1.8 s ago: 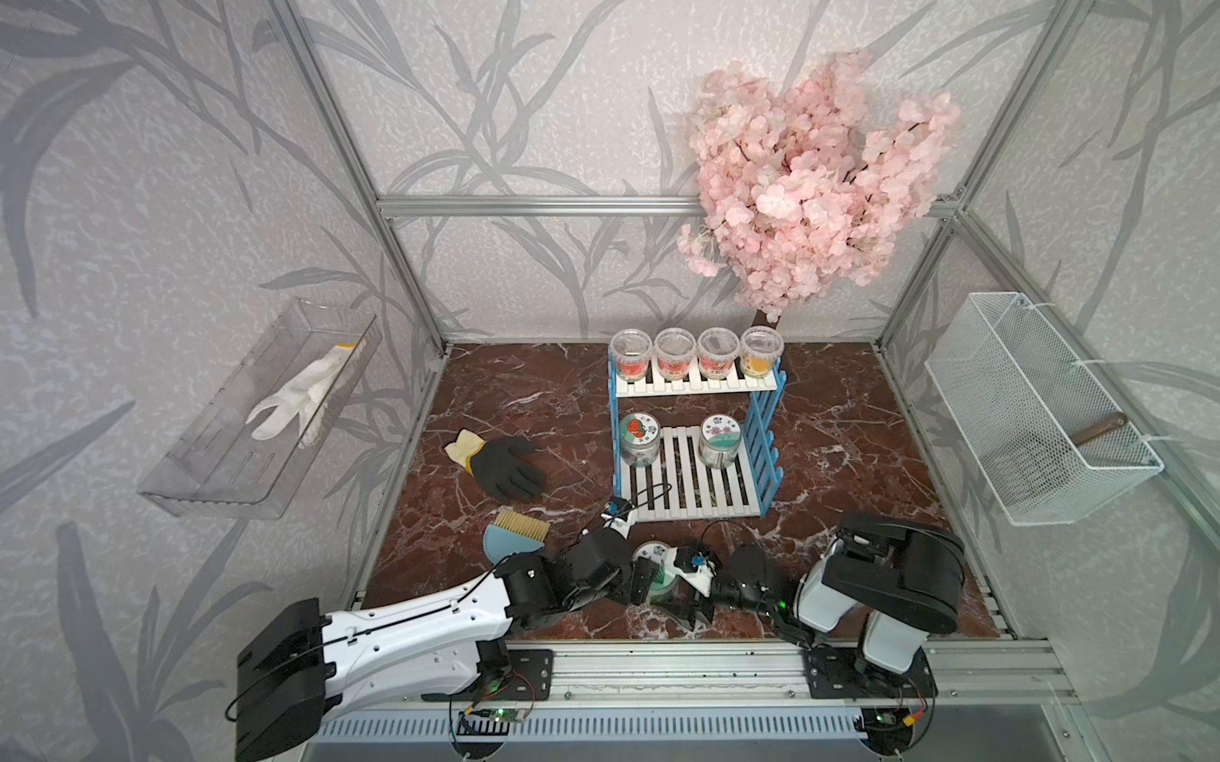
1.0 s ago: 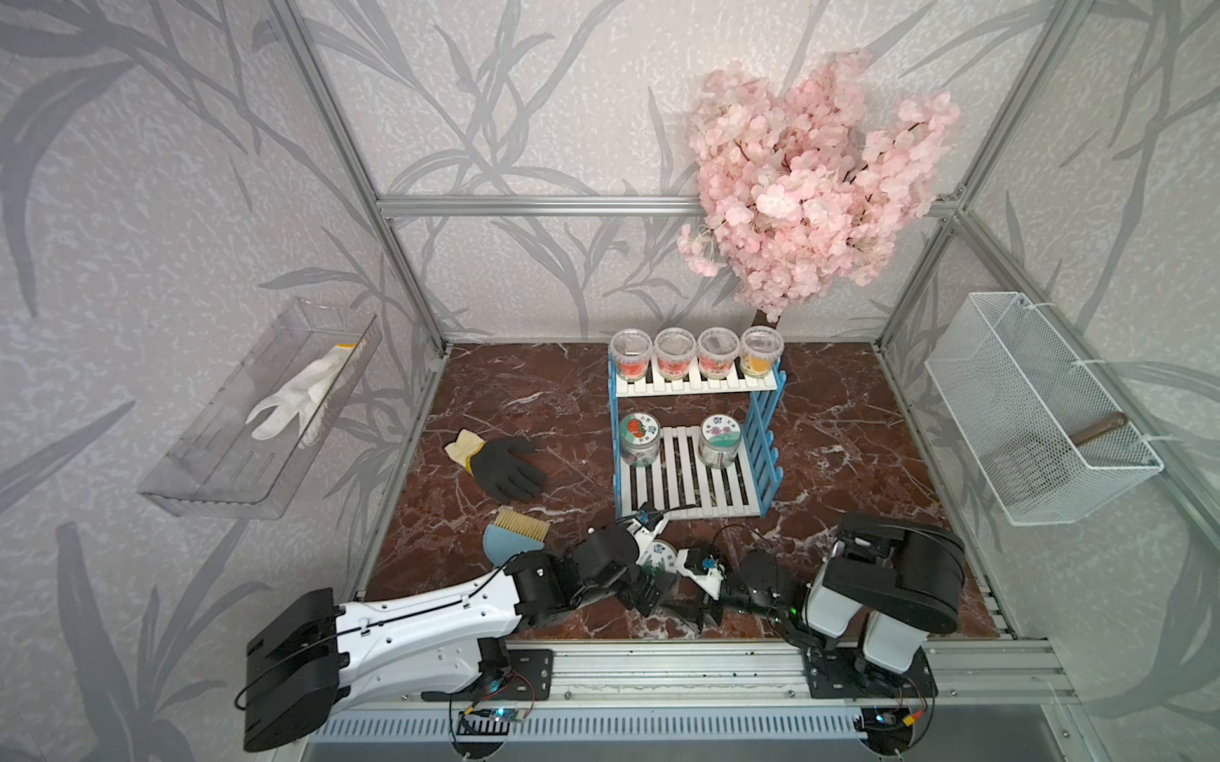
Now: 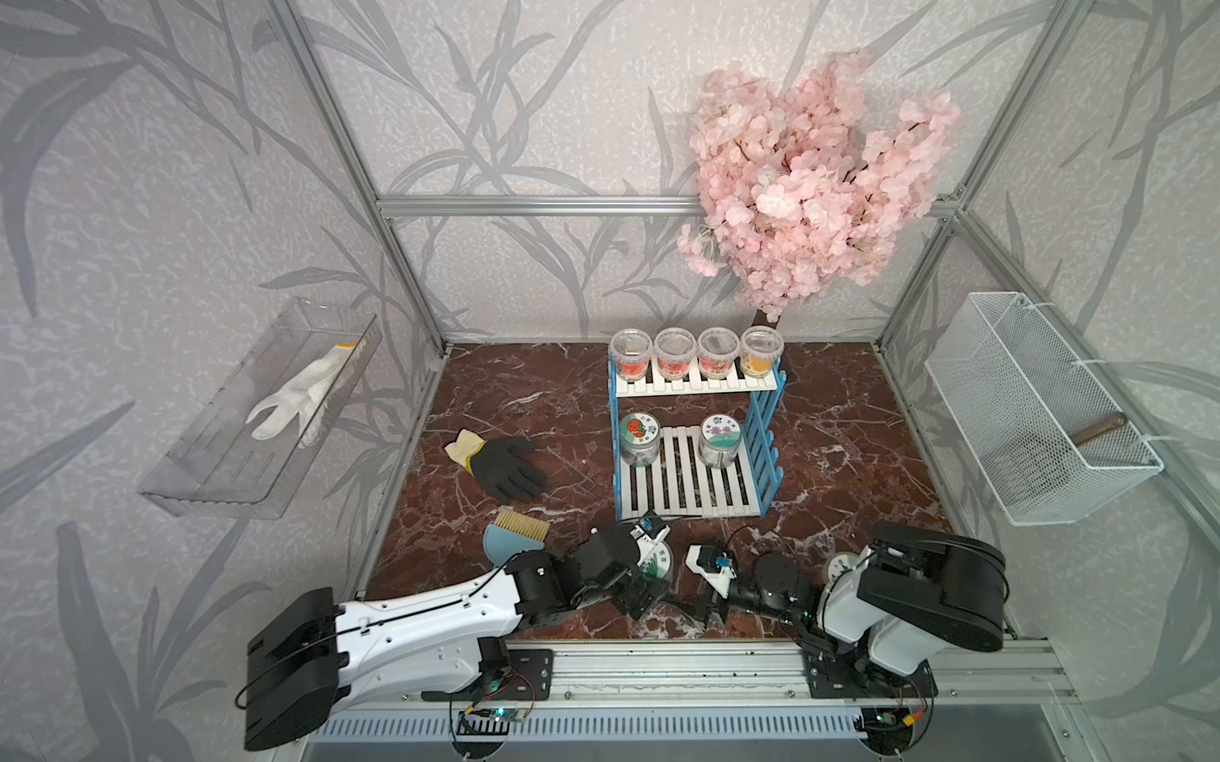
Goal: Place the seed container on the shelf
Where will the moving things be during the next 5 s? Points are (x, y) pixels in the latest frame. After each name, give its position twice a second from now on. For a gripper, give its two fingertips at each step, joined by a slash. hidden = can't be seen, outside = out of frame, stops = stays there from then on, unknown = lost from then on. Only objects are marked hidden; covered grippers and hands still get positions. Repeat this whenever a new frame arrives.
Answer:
seed jar with green leaf lid: (652, 568) (635, 539) (640, 552) (639, 551) (640, 551) (644, 537) (647, 520) (651, 503) (652, 493) stops
left gripper: (658, 598)/(669, 564) (646, 562)/(631, 528) (650, 575)/(644, 539) (648, 575)/(644, 539) (650, 575)/(646, 539) (640, 571)/(637, 536) (627, 566)/(624, 531) (614, 561)/(612, 527) stops
right gripper: (669, 602)/(681, 564) (658, 587)/(661, 524) (642, 592)/(648, 533) (633, 591)/(639, 535) (628, 589)/(635, 537) (630, 572)/(644, 527) (634, 551)/(657, 513) (638, 530)/(669, 500) (637, 516)/(672, 492) stops

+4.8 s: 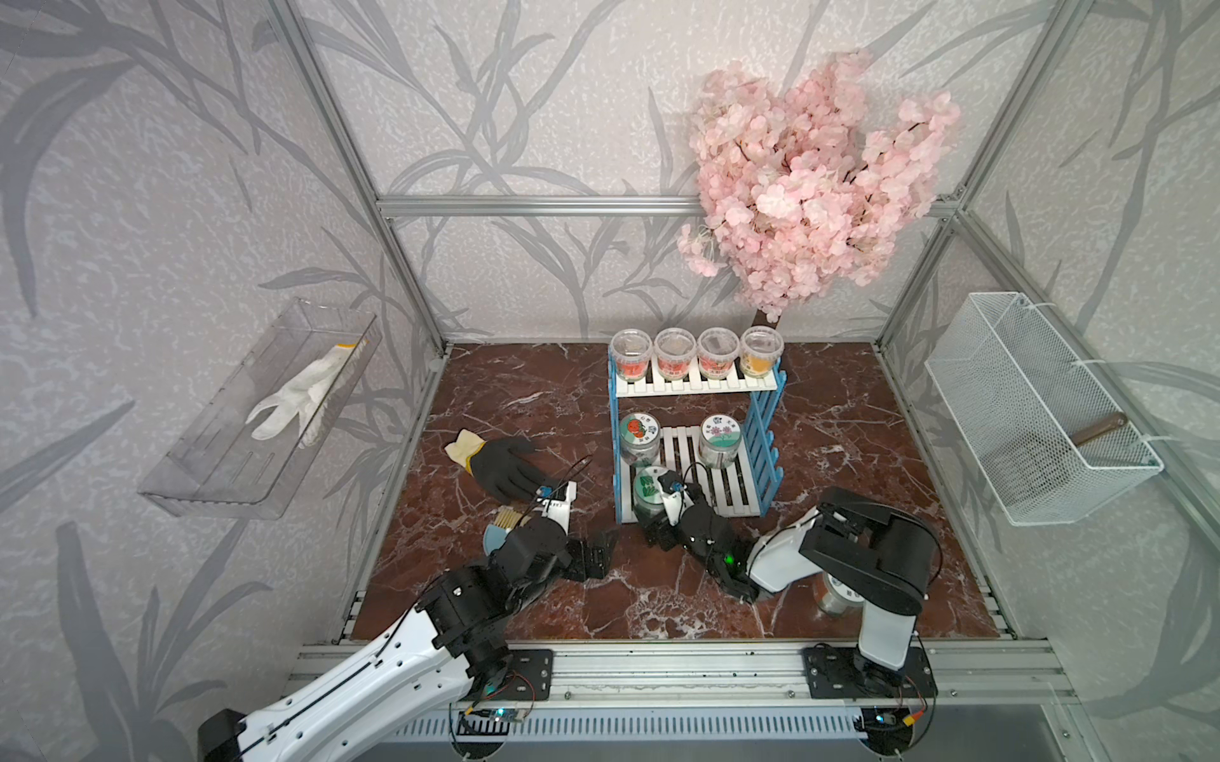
left gripper: (616, 564)/(614, 530) (616, 565)/(615, 530) (617, 565)/(615, 531) (618, 566)/(616, 531) (618, 566)/(616, 532) (618, 566)/(618, 533) (620, 568)/(618, 534) (620, 569)/(619, 535) (621, 569)/(621, 537) (646, 572)/(649, 543) (683, 576)/(690, 551)
right gripper: (637, 511)/(673, 490) (633, 506)/(671, 485) (630, 501)/(669, 481) (625, 497)/(665, 477) (623, 497)/(663, 476) (623, 497)/(663, 476) (624, 500)/(666, 477) (630, 506)/(672, 481) (636, 512)/(678, 486) (679, 520)/(717, 497) (740, 529)/(771, 511)

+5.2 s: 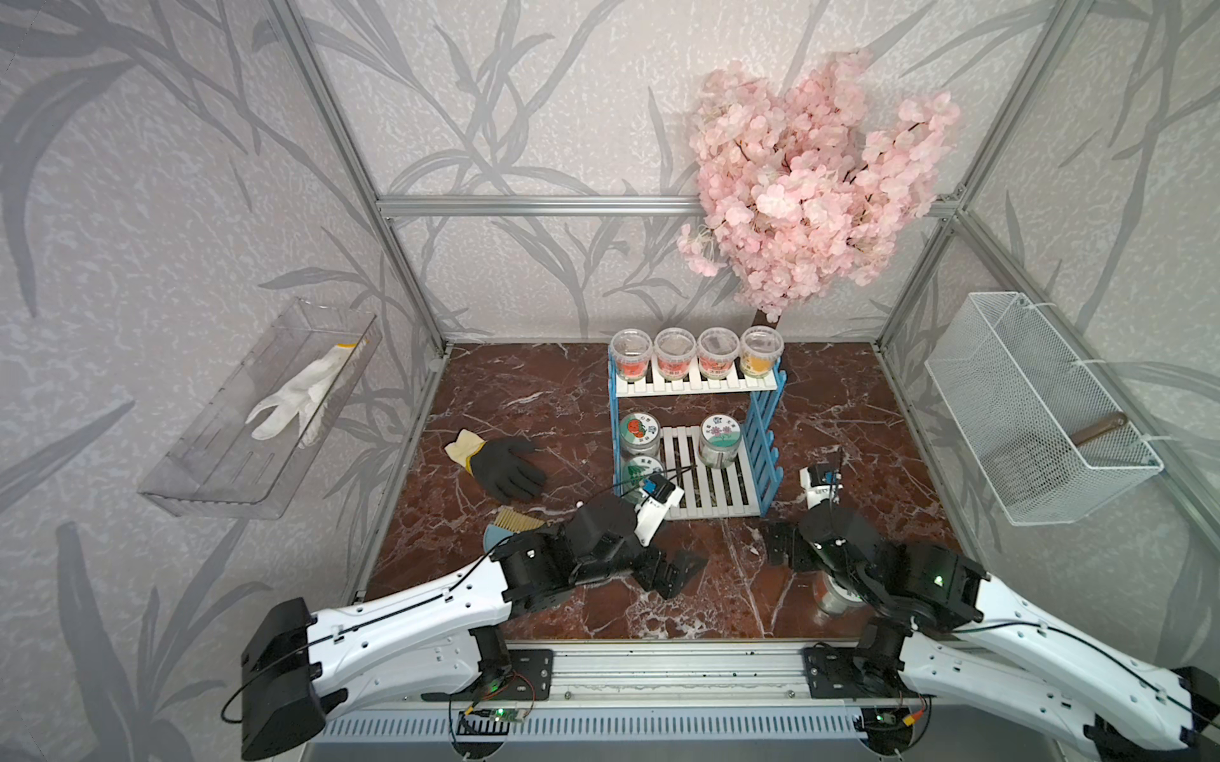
seed jar with flower lid: (841, 587) (841, 587) (841, 587) (838, 586) (830, 584) (797, 579) (730, 571) (695, 568) stops
left gripper: (696, 577)/(703, 554) (728, 566)/(740, 547) (755, 570)/(766, 552) (755, 570)/(766, 552) (751, 567)/(763, 549) (725, 559)/(736, 534) (663, 562)/(669, 530) (651, 568)/(657, 530) (657, 575)/(666, 538) (675, 587)/(687, 553) (698, 593)/(707, 558)
right gripper: (761, 531)/(789, 516) (806, 543)/(827, 522) (816, 554)/(841, 528) (812, 568)/(840, 542) (804, 580)/(835, 555) (774, 584)/(804, 557) (707, 589)/(724, 551) (675, 586)/(689, 545) (690, 578)/(693, 537) (726, 567)/(714, 534) (740, 579)/(726, 549)

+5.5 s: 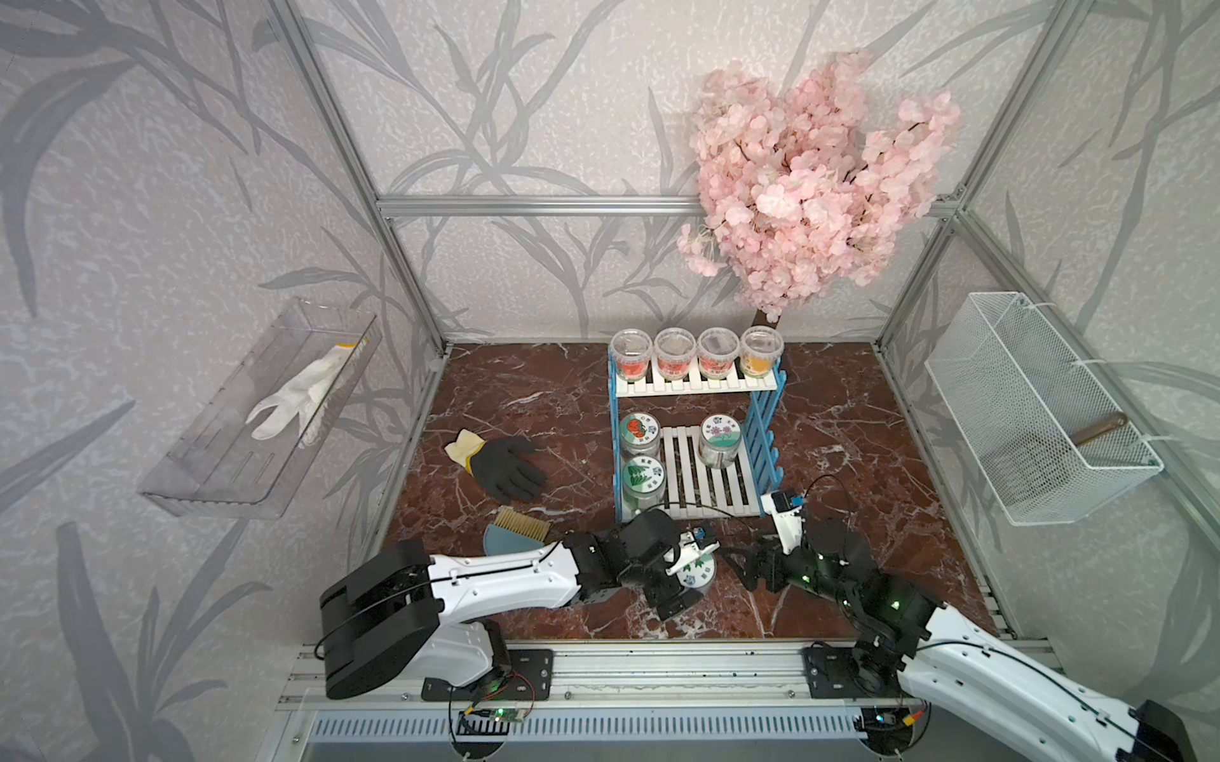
seed jar with flower lid: (694, 571) (694, 570) (660, 539) (660, 551) (660, 552) (661, 552) (701, 518) (715, 512) (707, 506) (703, 491) (710, 486)
left gripper: (700, 596)/(711, 560) (700, 592)/(709, 558) (669, 560)/(660, 528) (669, 574)/(663, 539) (669, 577)/(663, 539) (665, 579)/(660, 531) (652, 549)/(637, 524) (648, 539)/(637, 518) (635, 544)/(637, 515) (625, 548)/(627, 514) (620, 551)/(622, 516)
right gripper: (740, 579)/(724, 551) (736, 579)/(721, 549) (703, 575)/(722, 533) (669, 588)/(684, 531) (650, 587)/(661, 530) (650, 583)/(663, 533) (682, 539)/(715, 512) (696, 530)/(732, 505) (688, 523)/(727, 500) (684, 506)/(724, 488) (690, 500)/(731, 482)

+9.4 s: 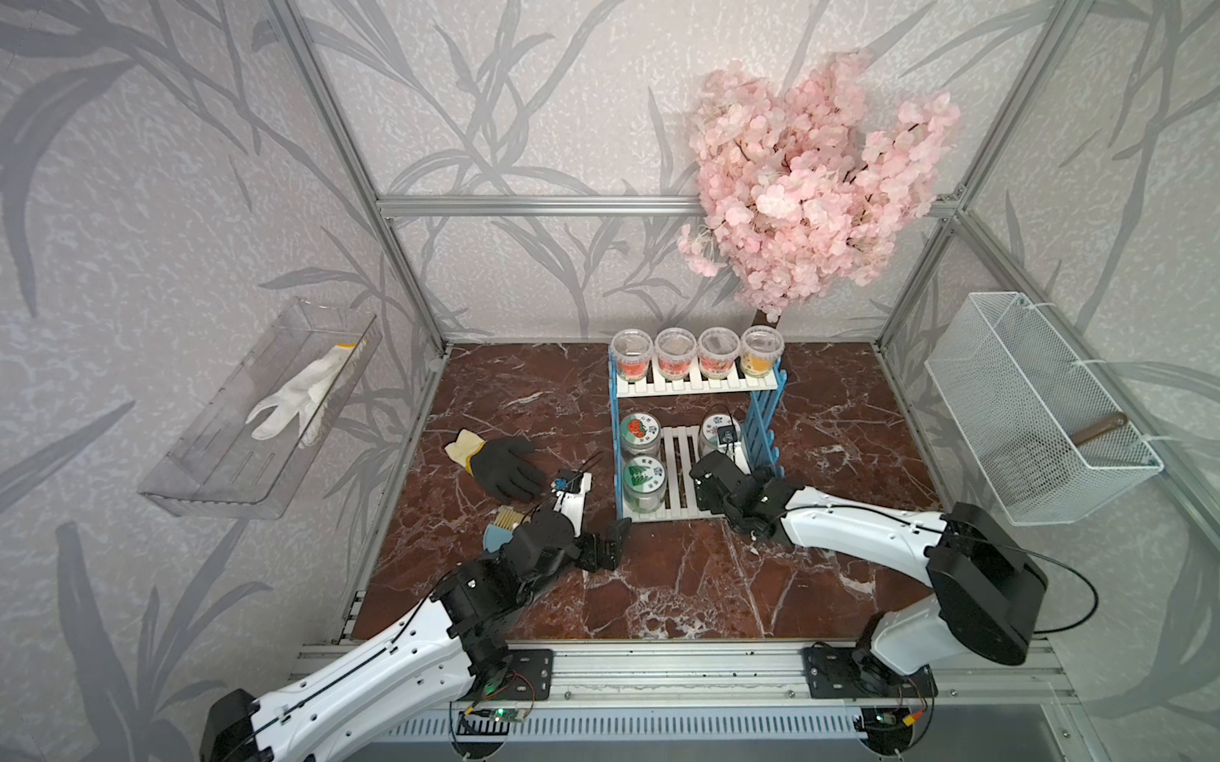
left gripper: (623, 554)/(627, 518) (623, 554)/(627, 518) (623, 554)/(627, 518) (623, 554)/(627, 518) (623, 554)/(627, 518) (614, 548)/(615, 513) (592, 529)/(588, 496) (568, 505)/(562, 475) (543, 481)/(536, 455) (530, 469)/(522, 444) (530, 469)/(522, 444)
right gripper: (700, 488)/(740, 471) (704, 489)/(744, 471) (707, 490)/(747, 471) (705, 490)/(748, 471) (706, 492)/(754, 472) (742, 492)/(775, 473) (790, 479)/(808, 465) (792, 474)/(807, 459) stops

